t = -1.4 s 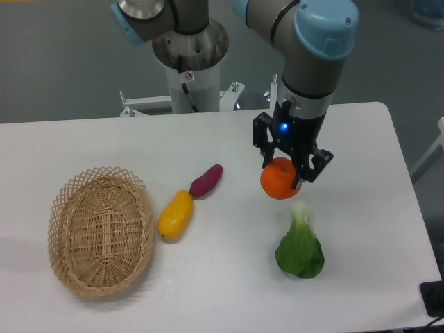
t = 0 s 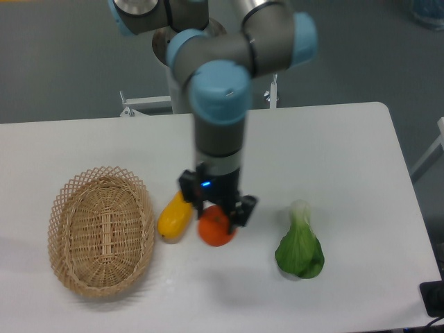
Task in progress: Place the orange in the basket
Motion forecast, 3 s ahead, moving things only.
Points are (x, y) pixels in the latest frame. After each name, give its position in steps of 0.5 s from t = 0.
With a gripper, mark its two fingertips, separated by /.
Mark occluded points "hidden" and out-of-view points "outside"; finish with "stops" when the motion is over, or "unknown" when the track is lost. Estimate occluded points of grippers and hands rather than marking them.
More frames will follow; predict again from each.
orange: (216, 226) (132, 239) (108, 237) (105, 238) (106, 240) (107, 241) (108, 243)
gripper: (230, 230)/(202, 218) (149, 242)/(123, 230) (118, 240)/(96, 226) (114, 243)/(93, 228) (114, 246)/(93, 232) (116, 249)/(85, 229) (124, 246)/(91, 226)

